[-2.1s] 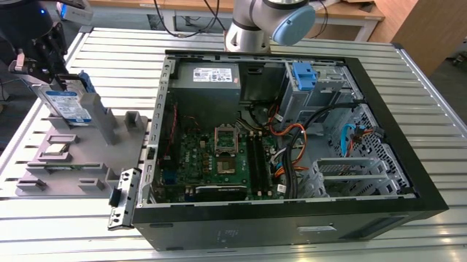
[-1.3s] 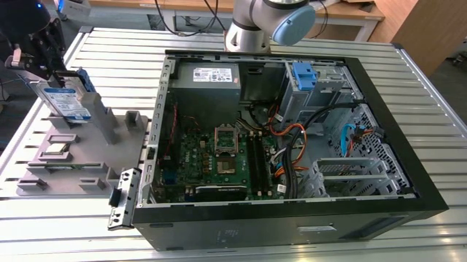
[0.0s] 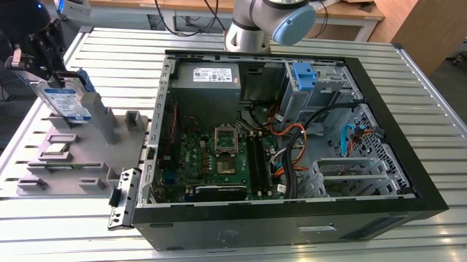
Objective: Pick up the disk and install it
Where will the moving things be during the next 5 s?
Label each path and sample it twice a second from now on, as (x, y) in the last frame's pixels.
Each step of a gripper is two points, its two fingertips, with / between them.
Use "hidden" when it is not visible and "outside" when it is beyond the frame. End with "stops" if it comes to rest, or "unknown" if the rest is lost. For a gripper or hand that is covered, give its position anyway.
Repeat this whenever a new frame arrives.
hard disk in blue caddy: (64, 98) (64, 98) (64, 98) (64, 97) (63, 95) (61, 92) (58, 88) (56, 85) stops
gripper: (65, 82)/(60, 92) (65, 82)/(60, 92) (65, 82)/(60, 92) (65, 82)/(60, 91) (63, 80)/(58, 89) (61, 76)/(56, 86) (58, 71)/(53, 81) (55, 67)/(50, 76) stops

